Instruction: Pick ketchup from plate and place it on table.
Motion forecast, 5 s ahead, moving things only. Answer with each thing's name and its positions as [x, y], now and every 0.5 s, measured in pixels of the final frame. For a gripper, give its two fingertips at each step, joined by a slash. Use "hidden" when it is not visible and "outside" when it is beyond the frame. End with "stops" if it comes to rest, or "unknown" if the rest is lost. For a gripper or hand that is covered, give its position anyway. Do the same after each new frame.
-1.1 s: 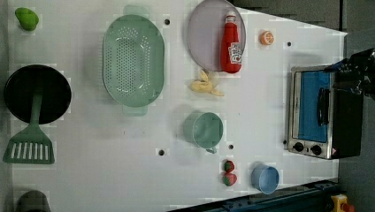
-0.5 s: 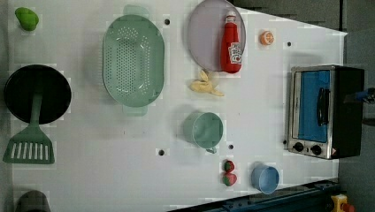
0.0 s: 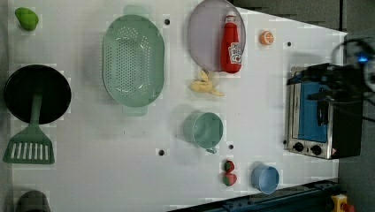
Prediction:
red ketchup bottle: [231, 44] [231, 44] [231, 44] [231, 44] [228, 43] [229, 40] [238, 38] [272, 37] [306, 36] [318, 63] [281, 93]
black robot gripper: [287, 83]/[307, 98] [257, 79]/[276, 87] [242, 69]/[261, 73] [230, 58]/[247, 62] [219, 60]/[230, 61] [218, 56]/[227, 58] [227, 52]/[235, 55] [259, 50]/[268, 53] [291, 48]/[302, 52] [302, 74]/[312, 79] [266, 101]/[277, 104]

